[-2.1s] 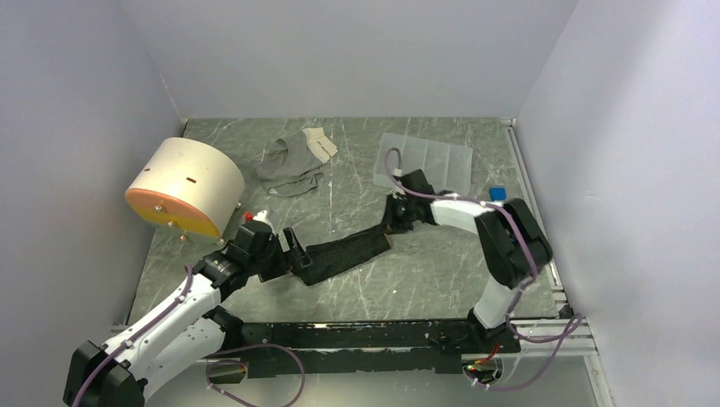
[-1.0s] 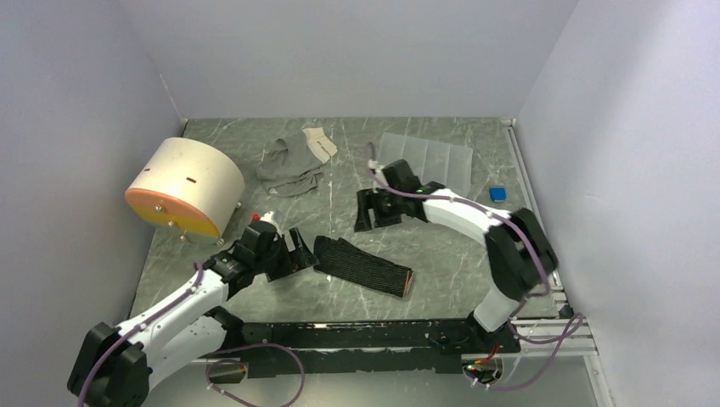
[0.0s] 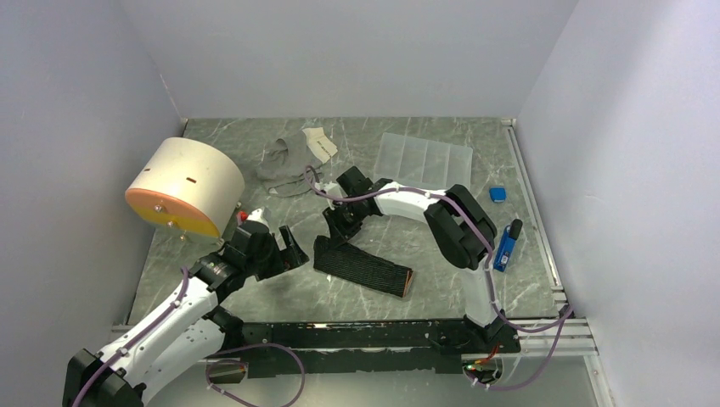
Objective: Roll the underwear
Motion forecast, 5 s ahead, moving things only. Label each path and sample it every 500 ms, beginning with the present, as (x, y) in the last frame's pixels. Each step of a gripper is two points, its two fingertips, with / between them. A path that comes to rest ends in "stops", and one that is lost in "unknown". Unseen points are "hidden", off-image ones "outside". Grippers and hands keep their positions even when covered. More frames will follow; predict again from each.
black striped underwear: (360, 265) (363, 257) (367, 247) (367, 247) (367, 248) (363, 255) (359, 262) (359, 262) (359, 262) (356, 254) (352, 243)
robot's left gripper: (282, 267)/(307, 257) (282, 267)/(307, 257) (286, 261)/(311, 252) (292, 261)/(317, 253) (298, 263)/(322, 256) (304, 273)/(325, 267) (321, 292)/(341, 288) (325, 256)/(347, 250) (339, 244)/(354, 240) (347, 232)/(349, 232) (335, 215)/(343, 214)
robot's right gripper: (333, 246)/(335, 244) (340, 232)/(340, 232) (362, 212)/(375, 216) (384, 244)/(403, 247) (396, 276)/(403, 277) (386, 294)/(388, 295) (369, 294)/(376, 299) (383, 247)/(398, 255) (371, 239)/(383, 244) (366, 233)/(369, 234) (358, 213)/(367, 217)

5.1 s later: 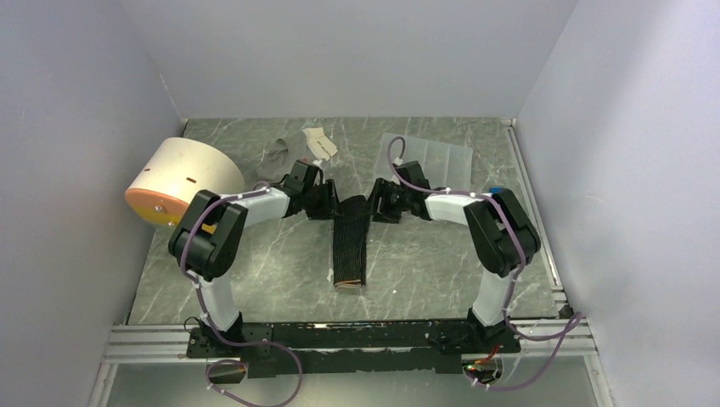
robot's left gripper: (331, 216)/(344, 214) (311, 237)/(331, 233) (303, 254)/(323, 250) (304, 265)/(322, 260) (312, 276)/(328, 271) (326, 280)/(340, 276) (330, 280)/(341, 274) (333, 280)/(341, 275) (335, 280)/(341, 277) (337, 278)/(338, 278) (325, 277)/(326, 277)
robot's right gripper: (360, 213)/(373, 218) (366, 256)/(380, 262) (358, 274)/(368, 278) (358, 277)/(363, 279) (360, 278)/(362, 279) (360, 278)/(362, 279) (360, 278)/(361, 279) (359, 279)/(360, 280) (358, 279)/(360, 280) (352, 270)/(362, 274) (350, 263)/(360, 251)

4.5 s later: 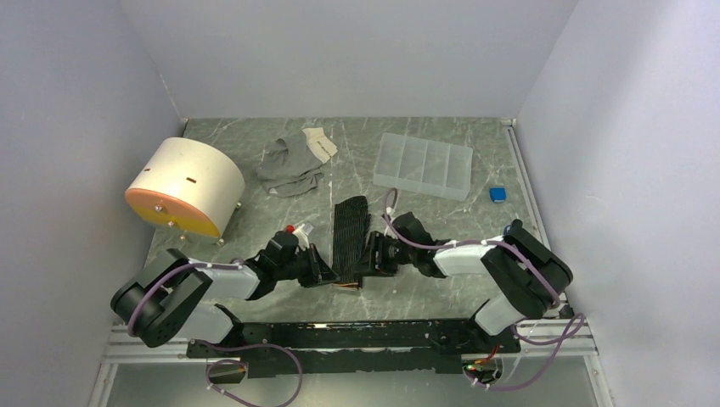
robot's left gripper: (337, 278)/(338, 278) (325, 277)/(326, 277) (325, 278)/(326, 277) (326, 277)/(327, 277) (324, 277)/(327, 277) (307, 276)/(321, 272) (303, 275)/(319, 269) (302, 275)/(319, 270) (310, 272)/(315, 271) (323, 276)/(326, 276) (328, 271)/(330, 271)
robot's right gripper: (353, 269)/(363, 272) (349, 265)/(358, 252) (349, 293)/(345, 277) (342, 290)/(339, 280) (340, 283)/(340, 282) (335, 287)/(335, 286) (335, 284)/(335, 284) (340, 277)/(341, 277) (341, 274)/(342, 275) stops

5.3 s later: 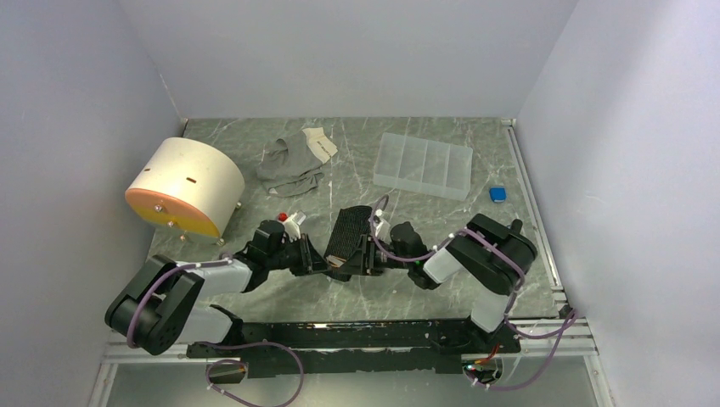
robot's left gripper: (329, 267)/(331, 267) (327, 264)/(334, 262) (312, 266)/(328, 262) (318, 263)/(328, 260) (319, 259)/(325, 258) (321, 257)/(326, 256) (321, 257)/(326, 256) (319, 257)/(331, 254) (304, 259)/(323, 254) (305, 264)/(321, 261) (313, 266)/(324, 264)
robot's right gripper: (338, 270)/(345, 271) (342, 269)/(343, 268) (342, 267)/(343, 267) (340, 267)/(344, 267) (346, 251)/(358, 248) (335, 272)/(336, 256) (339, 273)/(338, 259) (339, 267)/(339, 266) (335, 274)/(335, 273) (337, 271)/(338, 270) (339, 269)/(339, 269)

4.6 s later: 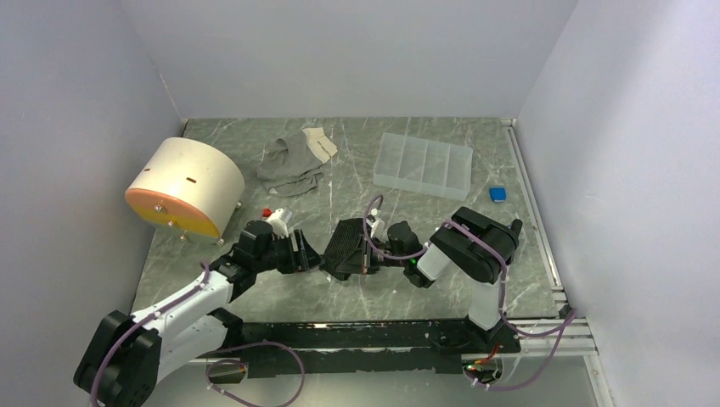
robot's left gripper: (308, 262)/(323, 260) (315, 264)/(326, 261) (317, 257)/(330, 255) (321, 259)/(331, 257) (323, 253)/(334, 251) (326, 252)/(336, 251) (326, 252)/(337, 251) (315, 256)/(333, 251) (313, 257)/(328, 254) (318, 251)/(332, 249) (323, 247)/(334, 246)
robot's right gripper: (338, 270)/(338, 270) (339, 268)/(340, 269) (339, 268)/(340, 268) (339, 267)/(342, 268) (348, 255)/(358, 251) (337, 269)/(345, 251) (340, 263)/(343, 256) (338, 263)/(339, 262) (338, 262)/(339, 262) (338, 259)/(339, 259) (340, 255)/(347, 253)

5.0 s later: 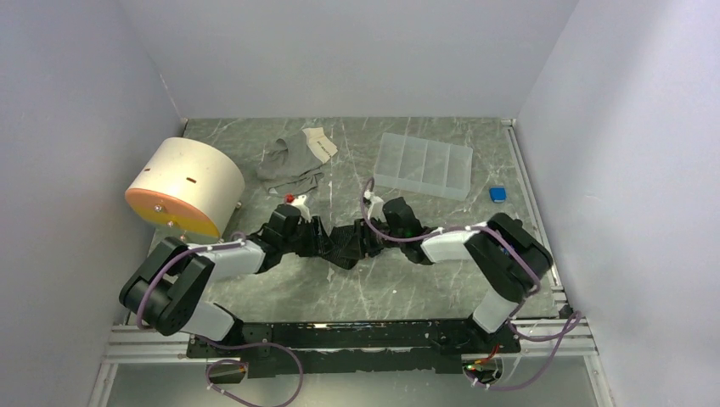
robot's left gripper: (323, 247)/(334, 246) (324, 245)/(334, 245) (321, 245)/(337, 243) (317, 237)/(336, 236) (317, 242)/(332, 242) (324, 236)/(337, 236) (326, 236)/(339, 236) (326, 237)/(339, 237) (324, 231)/(343, 230) (326, 240)/(342, 239) (326, 240)/(342, 239)
robot's right gripper: (340, 254)/(348, 251) (333, 265)/(342, 252) (340, 256)/(340, 256) (342, 254)/(343, 254) (344, 251)/(344, 251) (346, 245)/(347, 245) (345, 238)/(352, 234) (344, 242)/(345, 241) (352, 239)/(353, 239) (352, 239)/(355, 237) (346, 240)/(353, 233)

